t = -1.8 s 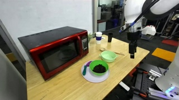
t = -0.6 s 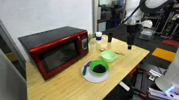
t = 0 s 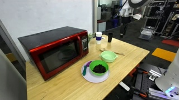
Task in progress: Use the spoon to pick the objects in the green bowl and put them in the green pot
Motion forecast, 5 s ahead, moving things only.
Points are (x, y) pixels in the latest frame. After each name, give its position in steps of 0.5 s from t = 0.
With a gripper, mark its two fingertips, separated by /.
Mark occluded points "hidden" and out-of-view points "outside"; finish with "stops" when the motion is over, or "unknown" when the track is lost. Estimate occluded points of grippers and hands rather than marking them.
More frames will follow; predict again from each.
gripper: (124, 35)/(122, 37) (124, 34)/(122, 37) (122, 35)/(119, 38) (117, 38)/(115, 41) (116, 42)/(114, 46) (116, 42)/(114, 46) (115, 43)/(113, 46) (113, 44)/(111, 47) (112, 46)/(111, 50) (111, 47)/(110, 51) (112, 48)/(111, 52)

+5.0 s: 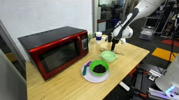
wooden spoon: (112, 52) (112, 52) (112, 52) (112, 52) (112, 52) (112, 50) (116, 44) (121, 37) (123, 33) (122, 34) (121, 35)
gripper: (112, 48)/(111, 52) (113, 48)/(112, 52) (113, 49)/(113, 52) (112, 50)/(112, 53) (112, 51)/(112, 52) (112, 50)/(112, 51) (116, 44)/(116, 45) (119, 36)/(120, 37) (122, 33)/(123, 34) (121, 33)/(123, 34) (120, 34)/(122, 35)

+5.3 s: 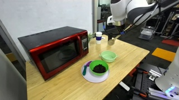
wooden spoon: (120, 35) (120, 34) (114, 37) (108, 39) (105, 42) (104, 44) (104, 45) (103, 47) stops
gripper: (120, 34)/(122, 35) (120, 33)/(122, 34) (115, 29)/(117, 30) (109, 33)/(111, 34) (105, 38)/(107, 39) (103, 42)/(106, 43) (102, 45)/(104, 45) (100, 45)/(103, 46) stops

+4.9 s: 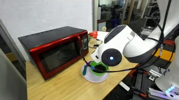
wooden spoon: (102, 47) (102, 48) (99, 51) (97, 54) (95, 56) (93, 58) (91, 58) (91, 58) (91, 59) (90, 60) (90, 62)
green bowl: (99, 68) (99, 68) (99, 68) (99, 68) (98, 68) (97, 68) (97, 69) (97, 70) (96, 70) (96, 71) (97, 73)
lavender plate: (95, 71) (95, 71) (95, 71) (95, 72) (95, 72) (95, 72) (94, 73) (95, 74) (95, 74) (94, 75) (94, 78)
teal-handled toy knife: (85, 69) (85, 69) (85, 69) (85, 69) (84, 70) (84, 70) (83, 71) (83, 71) (83, 71) (83, 73) (83, 76)
purple toy grapes: (89, 64) (89, 64) (89, 64) hidden hidden hidden hidden (87, 66) (87, 66) (86, 67) (86, 69)
small dark beans: (99, 69) (99, 69) hidden hidden hidden hidden hidden hidden hidden hidden (97, 76)
gripper: (100, 46)/(102, 46) (100, 46)/(102, 46) (97, 50)/(100, 50) (94, 53)/(96, 52) (91, 55)/(93, 55) (89, 59)/(92, 58) (88, 59)/(90, 58) (88, 58)/(90, 57) (87, 58)/(89, 57) (86, 60)/(89, 59) (86, 62)/(88, 61)

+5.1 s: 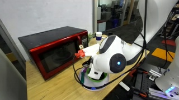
wooden spoon: (89, 62) (91, 63) (92, 64) (91, 63) (91, 61) (92, 58) (95, 55) (100, 51) (101, 49) (102, 48) (106, 43)
small dark beans: (97, 76) (97, 76) (96, 76) (95, 75) (94, 74) (94, 71) (96, 66) (99, 60) (99, 58) (100, 57) (102, 51)
gripper: (86, 63)/(88, 62) (88, 65)/(90, 64) (89, 62)/(91, 61) (89, 60)/(91, 59) (88, 59)/(90, 59) (90, 56)/(92, 56) (93, 52)/(96, 52) (99, 48)/(101, 48) (100, 47)/(102, 47) (100, 47)/(102, 47) (104, 41)/(106, 42)

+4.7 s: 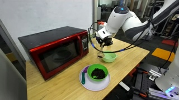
wooden spoon: (102, 48) (107, 40) (112, 35) (114, 35) (114, 36) (113, 38) (112, 43) (111, 42) (109, 41) (109, 40) (109, 38)
small dark beans: (100, 57) (103, 48) (107, 42) (109, 42) (109, 43) (108, 47) (108, 52) (108, 51) (107, 52) (107, 51) hidden
gripper: (100, 46)/(103, 46) (105, 39)/(107, 39) (110, 35)/(112, 36) (113, 35)/(115, 36) (113, 35)/(115, 35) (112, 38)/(114, 39) (111, 42)/(113, 43) (110, 41)/(112, 42) (108, 40)/(109, 40) (107, 39)/(109, 39) (107, 38)/(109, 37)

